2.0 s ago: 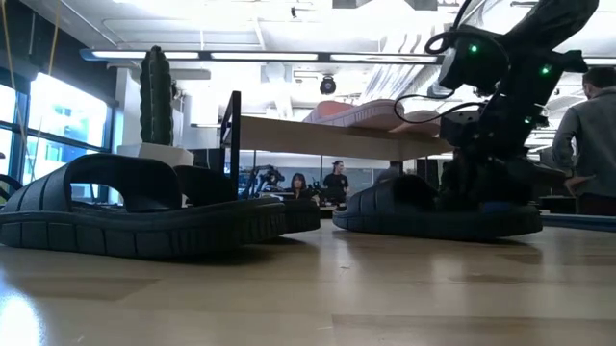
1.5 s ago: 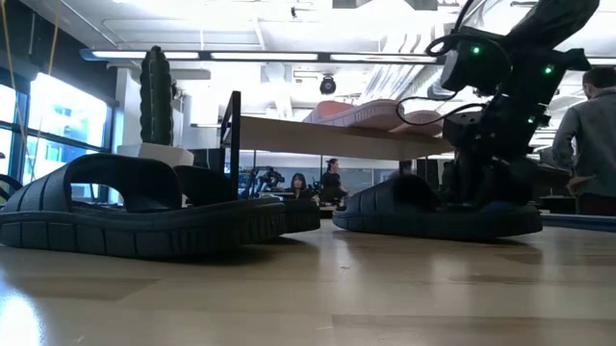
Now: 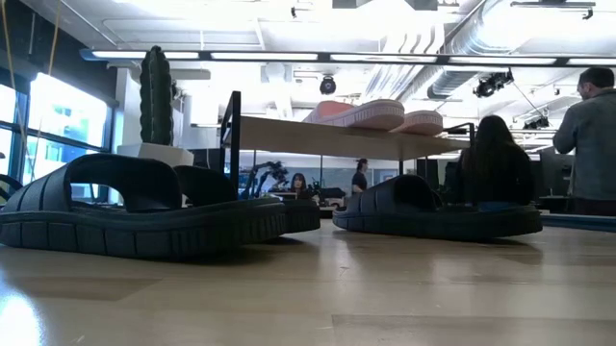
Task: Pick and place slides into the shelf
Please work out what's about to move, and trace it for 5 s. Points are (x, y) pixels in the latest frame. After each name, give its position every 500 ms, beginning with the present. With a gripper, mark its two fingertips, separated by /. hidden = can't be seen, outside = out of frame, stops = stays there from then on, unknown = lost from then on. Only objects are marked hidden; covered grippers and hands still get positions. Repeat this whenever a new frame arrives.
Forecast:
black slide sandal: (435, 211) (435, 211) (435, 211) (435, 211) (435, 211) (435, 211) (431, 211) (417, 199) (404, 185) (402, 196) (393, 203)
robot's right gripper: outside (580, 86)/(557, 86) (573, 210)/(548, 198) (539, 219)/(518, 206) (533, 225)/(502, 206) (542, 229)/(506, 210) (518, 245)/(490, 222) (490, 220)/(488, 217) (455, 177)/(453, 174) (433, 197)/(432, 195) (418, 200)/(417, 198)

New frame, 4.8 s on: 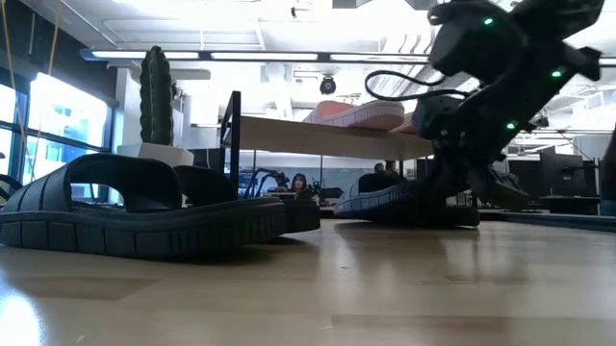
robot's right gripper: (425, 199)/(424, 198) (419, 209)/(418, 207) (426, 224)/(423, 216) (426, 229)/(423, 221) (427, 229)/(424, 222) (431, 230)/(426, 217) (434, 205)/(430, 195) (501, 148)/(495, 150) (535, 135)/(534, 135) (498, 191)/(498, 191) (459, 210)/(459, 210)

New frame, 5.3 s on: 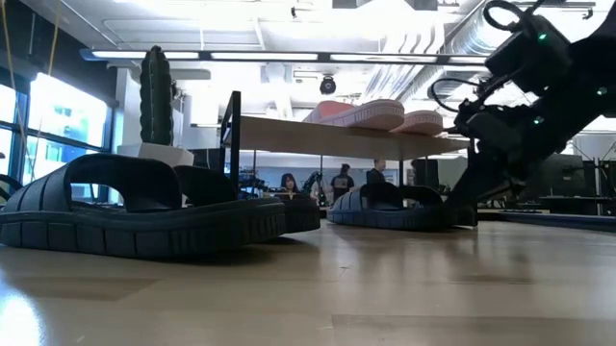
robot's left gripper: outside outside outside outside outside outside outside outside (118, 94)/(118, 94) (130, 112)/(148, 117) (97, 172)/(122, 186)
robot's right gripper: (444, 207)/(444, 207) (434, 204)/(434, 204) (433, 202)/(433, 202) (435, 139)/(435, 139) (467, 74)/(467, 74) outside (501, 8)/(501, 8) (505, 19)/(505, 19) (505, 26)/(505, 26) (502, 35)/(502, 35) (502, 35)/(502, 35)

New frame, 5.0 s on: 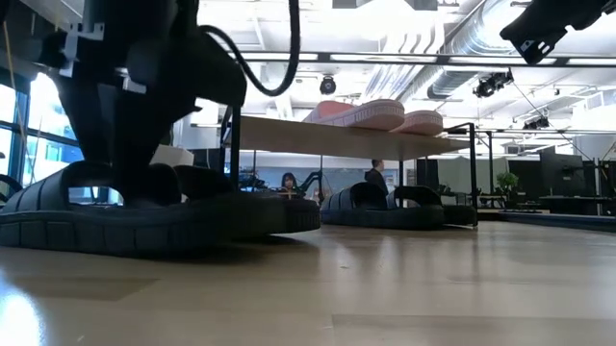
black slide sandal: (137, 213) (117, 190) (174, 96) (365, 9) (431, 43) (412, 133) (379, 162) (345, 192) (325, 210) (329, 210) (334, 211)
robot's left gripper: (97, 172)/(122, 186) (90, 168)/(92, 170) (110, 58)/(111, 58) outside (391, 23)/(391, 23) (352, 134)/(352, 134) (317, 164)/(317, 164) (296, 182)/(296, 182) (292, 186)/(292, 186) (284, 186)/(292, 195) (305, 161)/(322, 175)
robot's right gripper: (502, 35)/(502, 35) (502, 35)/(502, 35) (500, 40)/(500, 40) (502, 39)/(502, 39) (507, 38)/(507, 38) (512, 38)/(512, 38) stops

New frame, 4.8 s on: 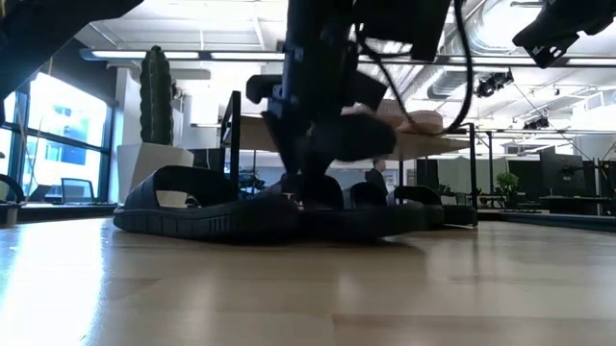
robot's left gripper: (292, 174)/(308, 189) (305, 161)/(322, 175) (305, 103)/(326, 107) (286, 90)/(309, 85) (238, 60)/(258, 47) (114, 114)/(115, 114) outside outside (161, 70)/(161, 70) (161, 120)/(173, 115) (173, 132)/(200, 123)

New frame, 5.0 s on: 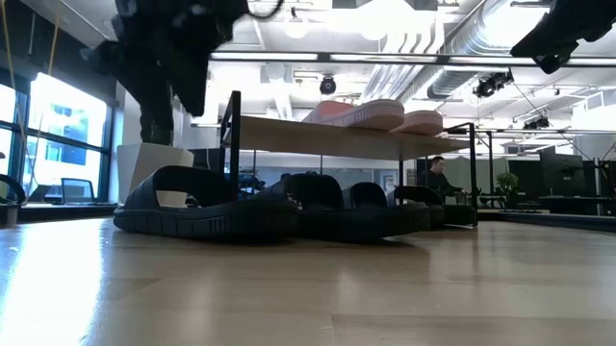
black slide sandal: (205, 209) (204, 208) (201, 197) (203, 143) (204, 90) hidden (412, 12) (416, 10) (406, 12) (397, 14) (396, 15)
robot's left gripper: (173, 132)/(200, 123) (167, 175)/(187, 180) (168, 172)/(181, 179) (175, 175)/(175, 175) (157, 100)/(158, 100) outside outside outside outside outside outside
robot's right gripper: (512, 53)/(512, 53) (514, 56)/(514, 56) (514, 57)/(514, 57) (514, 57)/(514, 57) (514, 57)/(514, 57) (516, 57)/(516, 57) outside outside outside outside outside

